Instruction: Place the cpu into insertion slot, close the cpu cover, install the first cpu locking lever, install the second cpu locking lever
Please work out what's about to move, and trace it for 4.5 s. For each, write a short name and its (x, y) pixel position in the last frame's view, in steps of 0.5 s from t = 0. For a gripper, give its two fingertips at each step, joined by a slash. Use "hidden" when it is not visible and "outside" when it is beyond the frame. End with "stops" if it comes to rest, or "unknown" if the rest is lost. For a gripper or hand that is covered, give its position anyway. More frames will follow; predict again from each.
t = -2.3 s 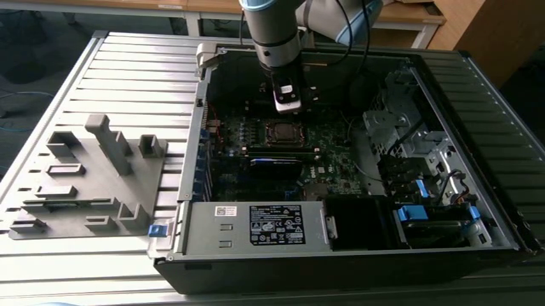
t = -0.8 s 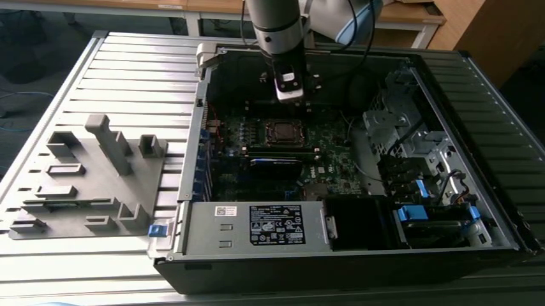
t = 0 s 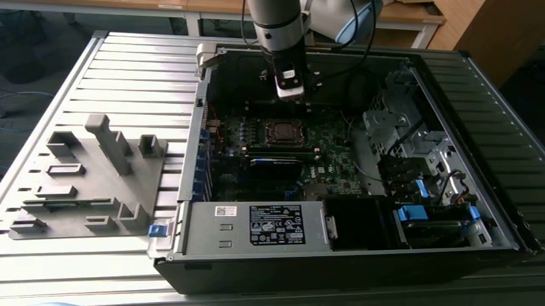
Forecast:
gripper: (296, 106)/(296, 106) (293, 108)/(292, 108) (291, 109)/(291, 109) (291, 108)/(291, 108) (292, 104)/(292, 104) (292, 104)/(292, 104) (289, 106)/(289, 105) (284, 107)/(284, 107) stops

